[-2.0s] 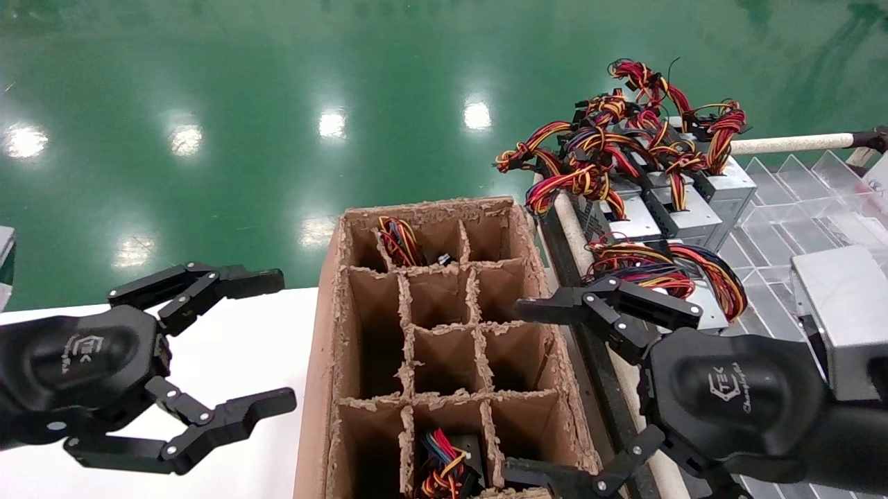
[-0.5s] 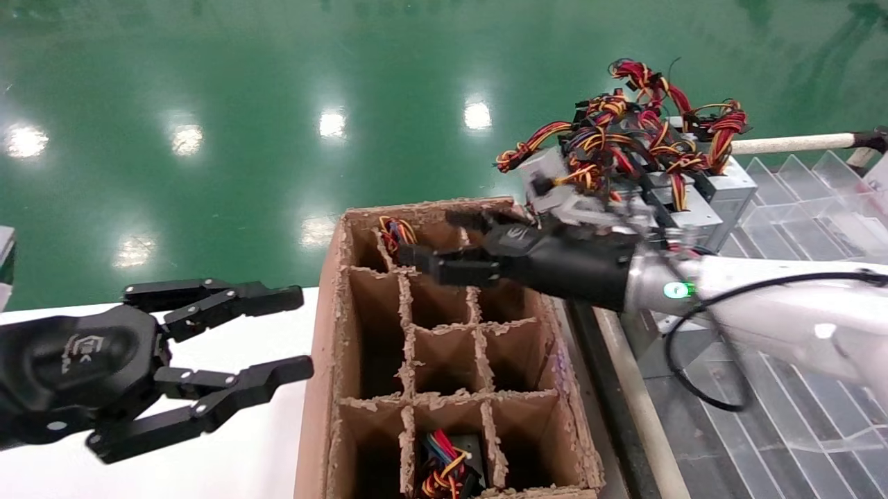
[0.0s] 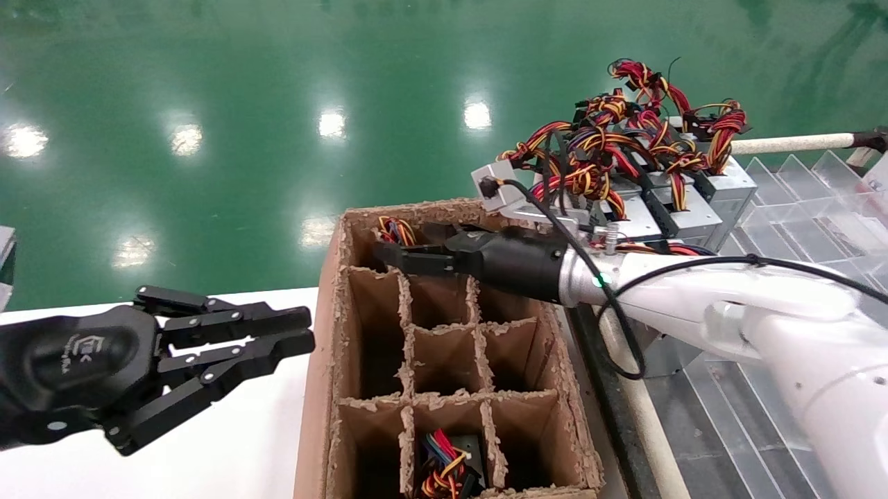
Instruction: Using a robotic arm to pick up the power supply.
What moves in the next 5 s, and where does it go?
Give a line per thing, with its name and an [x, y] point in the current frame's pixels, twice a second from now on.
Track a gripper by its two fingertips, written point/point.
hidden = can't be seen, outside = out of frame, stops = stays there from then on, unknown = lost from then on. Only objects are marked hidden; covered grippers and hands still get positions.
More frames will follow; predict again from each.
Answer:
grey power supply with coloured cables: [422, 266] [422, 266] [419, 258] [415, 250] [412, 243] [487, 187] [561, 132] [770, 129] [848, 236] [845, 279] [816, 262]
robot's right gripper: [397, 264]/[434, 244] [394, 266]/[427, 251] [401, 264]/[418, 256] [405, 260]/[410, 257] [391, 210]/[393, 208] [424, 93]/[426, 90] outside outside outside outside [880, 170]/[884, 168]

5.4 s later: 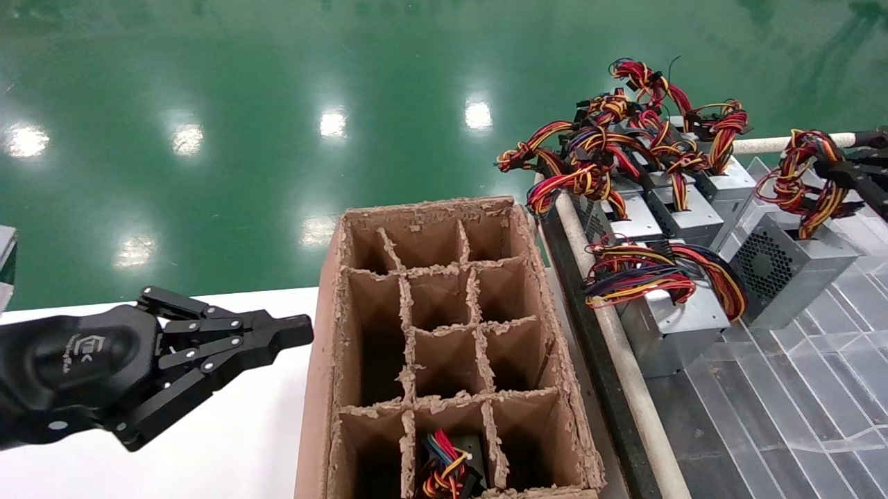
grey power supply with coloured cables: [792, 249] [780, 241] [765, 256] stops
robot's left gripper: [311, 325]/[310, 319] [311, 325]/[310, 319] [311, 325]/[310, 319] [311, 325]/[310, 319] [311, 325]/[310, 319] [311, 325]/[310, 319] [311, 325]/[310, 319] [311, 325]/[310, 319] [311, 336]/[307, 309] [305, 363]/[296, 289] [294, 385]/[283, 277]
robot's right gripper: [849, 172]/[852, 169] [817, 162]/[820, 160] [778, 189]/[781, 187] [765, 190]/[768, 188] [752, 179]/[765, 170] [726, 155]/[763, 128] [659, 226]/[701, 188] [595, 299]/[627, 250] [546, 372]/[567, 300] [536, 463]/[540, 344] [541, 489]/[540, 353]

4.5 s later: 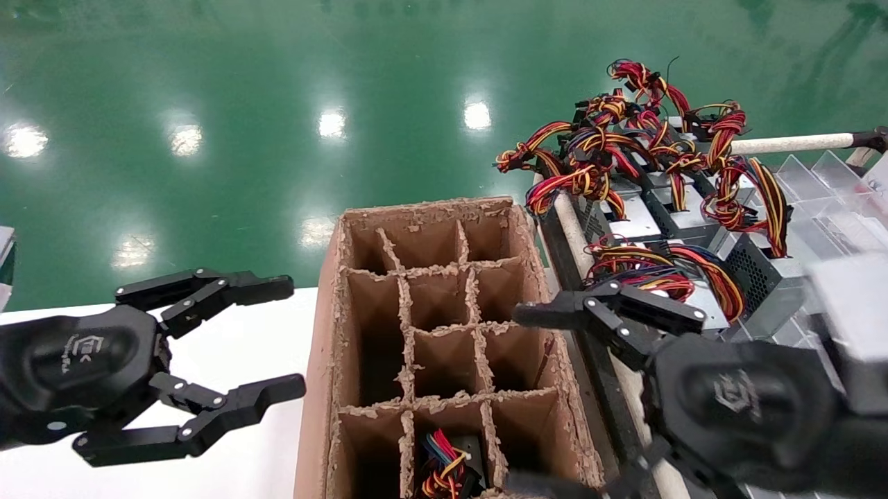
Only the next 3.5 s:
robot's left gripper: [305, 363]/[296, 289] [294, 385]/[283, 277] [290, 391]/[279, 274] stops
robot's right gripper: [536, 463]/[540, 344] [541, 489]/[540, 353] [539, 480]/[540, 350] stops

